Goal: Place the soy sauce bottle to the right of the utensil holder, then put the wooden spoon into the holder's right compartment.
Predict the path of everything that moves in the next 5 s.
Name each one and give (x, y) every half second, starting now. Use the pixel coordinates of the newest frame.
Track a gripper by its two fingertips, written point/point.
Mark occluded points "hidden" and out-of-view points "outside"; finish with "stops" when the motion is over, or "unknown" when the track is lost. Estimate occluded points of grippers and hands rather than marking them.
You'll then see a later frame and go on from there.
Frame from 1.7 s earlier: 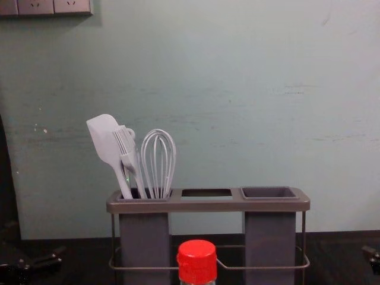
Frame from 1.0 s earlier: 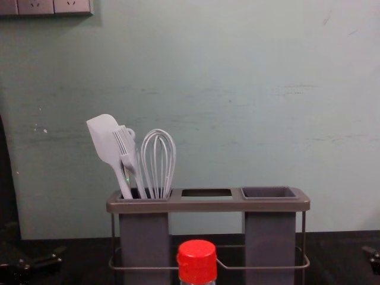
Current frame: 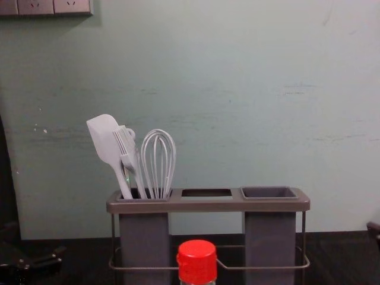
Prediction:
soy sauce bottle with red cap: (197, 267) (197, 267) (197, 267) (197, 267) (197, 267) (197, 267) (197, 267) (197, 267) (197, 268) (204, 260) (229, 225)
right gripper: (369, 227)/(379, 205) (361, 234)/(379, 206) (344, 247)/(367, 213) (291, 284)/(304, 245) (245, 284)/(266, 259) (212, 284)/(236, 258) (191, 284)/(217, 249) (181, 284)/(207, 246) (185, 281)/(206, 251) (198, 249)/(214, 231) (224, 171)/(236, 159)

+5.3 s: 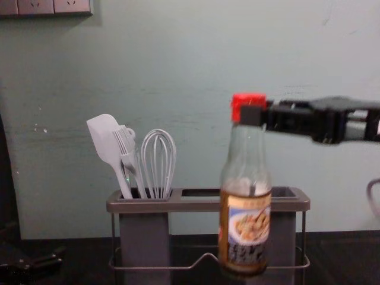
soy sauce bottle with red cap: (246, 191) (317, 182) (364, 190) (366, 213) (352, 221) (337, 234) (335, 238) (333, 243) (331, 243) stops
right gripper: (242, 115)/(252, 109) (315, 103)/(324, 99) (368, 114)/(373, 108) (373, 149)/(376, 139) (355, 168)/(364, 156) (337, 185)/(349, 173) (334, 193)/(346, 182) (331, 202)/(344, 191) (329, 202)/(342, 191) (328, 204)/(341, 193) (325, 208)/(343, 192)

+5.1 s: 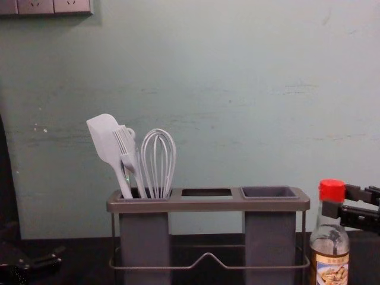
right gripper: (324, 209)/(344, 191) (324, 208)/(349, 189) (333, 162)/(361, 141) (338, 135)/(369, 112) outside outside outside outside outside outside outside

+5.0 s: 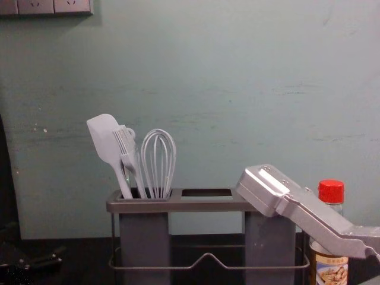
wooden spoon: hidden hidden (233, 264) (279, 184) (279, 103) (261, 83) (244, 96) (242, 110) (248, 123) (254, 139) (257, 165)
right gripper: outside outside (200, 278)/(252, 251) (221, 134)/(267, 121) (231, 42)/(278, 35) (219, 28)/(265, 20) (204, 49)/(247, 38) (202, 66)/(243, 53) (207, 80)/(248, 66) (217, 96)/(260, 83) (226, 123)/(267, 112)

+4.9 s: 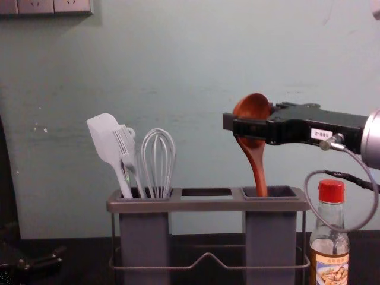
wooden spoon: (256, 163) (260, 175) (264, 186) (263, 192) (256, 194) stops
right gripper: (225, 121)/(266, 110) (229, 134)/(270, 122) (233, 146)/(274, 133) (235, 151)/(275, 136) (234, 151)/(273, 134) (247, 123)/(288, 107) (288, 96)/(331, 83) (328, 96)/(372, 85) outside outside outside

